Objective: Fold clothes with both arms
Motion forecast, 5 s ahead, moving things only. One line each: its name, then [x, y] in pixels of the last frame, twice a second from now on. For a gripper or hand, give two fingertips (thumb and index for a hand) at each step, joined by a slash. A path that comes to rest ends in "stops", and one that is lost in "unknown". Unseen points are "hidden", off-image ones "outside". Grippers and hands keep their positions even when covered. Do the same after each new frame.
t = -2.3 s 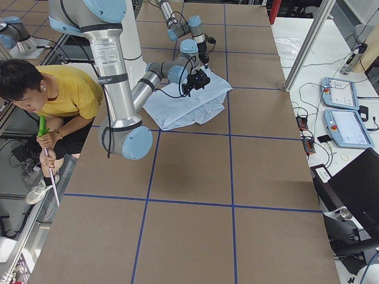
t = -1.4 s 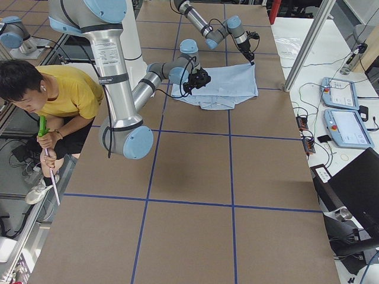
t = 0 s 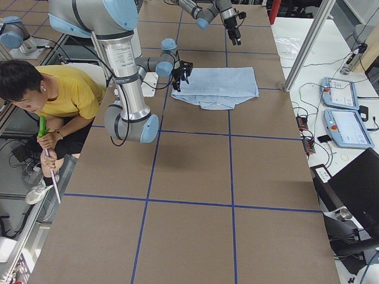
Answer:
robot's left gripper: [234, 45]/[238, 45] [232, 44]/[237, 44] [232, 44]/[237, 44] [233, 43]/[237, 42] [233, 41]/[238, 41] [231, 37]/[236, 37] [230, 34]/[235, 33] stops
robot's right gripper: [182, 81]/[180, 91] [179, 88]/[183, 96] [184, 92]/[189, 98] [187, 103]/[193, 110] [186, 105]/[192, 112] [193, 92]/[198, 100] [197, 89]/[201, 96] [201, 98]/[206, 105] [201, 109]/[207, 118] [199, 103]/[200, 113] [187, 91]/[180, 100]

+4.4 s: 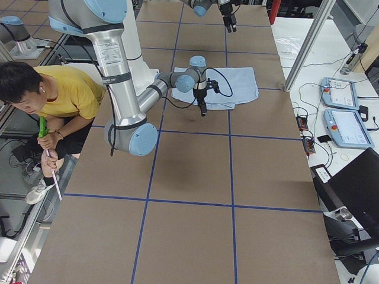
robot's left gripper: [230, 33]/[235, 32] [229, 32]/[233, 31] [229, 32]/[233, 31] [229, 32]/[234, 31] [229, 32]/[234, 31] [229, 31]/[234, 30] [229, 31]/[234, 30] [225, 32]/[230, 31] [201, 45]/[206, 46] [185, 55]/[191, 58] [178, 63]/[183, 67]
robot's right gripper: [200, 106]/[203, 115] [189, 94]/[184, 103] [181, 89]/[171, 95] [179, 89]/[169, 94] [179, 91]/[169, 96] [178, 93]/[172, 95] [178, 93]/[178, 93] stops

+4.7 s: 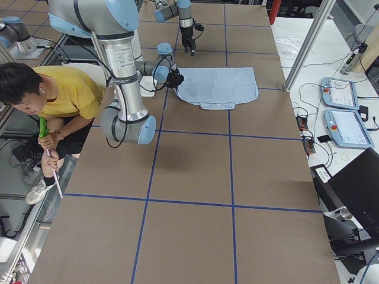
light blue shirt: [217, 88] [217, 88] [217, 88] [217, 88] [217, 88] [211, 86] [205, 85] [208, 86] [212, 86] [217, 87] [221, 87]
green-handled reacher stick: [50, 157] [50, 157] [50, 157] [50, 157] [50, 157] [51, 156] [51, 154] [52, 154] [53, 152] [55, 149] [57, 146]
human hand on the left: [54, 159]/[54, 167] [54, 159]/[54, 167] [54, 159]/[54, 167] [54, 159]/[54, 167] [54, 159]/[54, 167] [55, 159]/[55, 167] [56, 159]/[57, 167] [57, 159]/[58, 167] [60, 157]/[61, 165] [62, 155]/[64, 163] [65, 153]/[66, 160]
human hand on the right: [43, 135]/[39, 139] [43, 135]/[39, 139] [43, 135]/[39, 139] [43, 135]/[39, 139] [43, 135]/[39, 139] [44, 137]/[40, 141] [45, 138]/[40, 143] [45, 139]/[41, 143] [47, 138]/[42, 142] [49, 136]/[45, 140] [51, 133]/[48, 138]
robot's left gripper: [183, 57]/[188, 61] [177, 64]/[182, 68] [175, 65]/[180, 70] [174, 67]/[178, 71] [176, 70]/[176, 71] [176, 67]/[176, 67] [172, 58]/[172, 58] [173, 52]/[173, 52] [198, 47]/[198, 47] [221, 56]/[221, 56] [235, 64]/[235, 64]
robot's right gripper: [177, 90]/[177, 91] [177, 91]/[177, 91] [177, 90]/[177, 90] [177, 90]/[177, 90] [177, 90]/[177, 90] [177, 87]/[177, 87] [167, 81]/[167, 81] [171, 78]/[171, 78] [197, 76]/[197, 77] [220, 83]/[220, 83] [235, 89]/[235, 89]

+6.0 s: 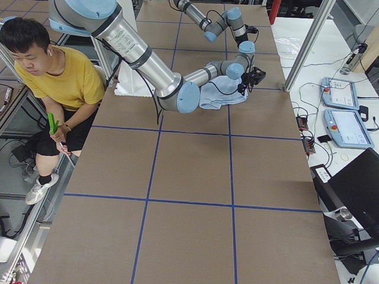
robot's left gripper: [246, 58]/[251, 59] [240, 43]/[241, 45] [236, 18]/[233, 23] [229, 2]/[225, 6] outside outside outside outside outside stops
robot's right gripper: [252, 88]/[244, 96] [254, 104]/[247, 115] [252, 134]/[249, 149] [242, 160]/[244, 178] [227, 171]/[229, 190] [218, 175]/[219, 195] [216, 174]/[217, 194] [218, 173]/[219, 192] [216, 171]/[217, 190] stops

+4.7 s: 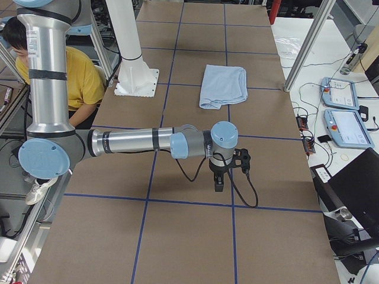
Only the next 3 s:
green-handled reacher stick: hidden hidden hidden hidden [27, 108] [37, 97] [50, 83]

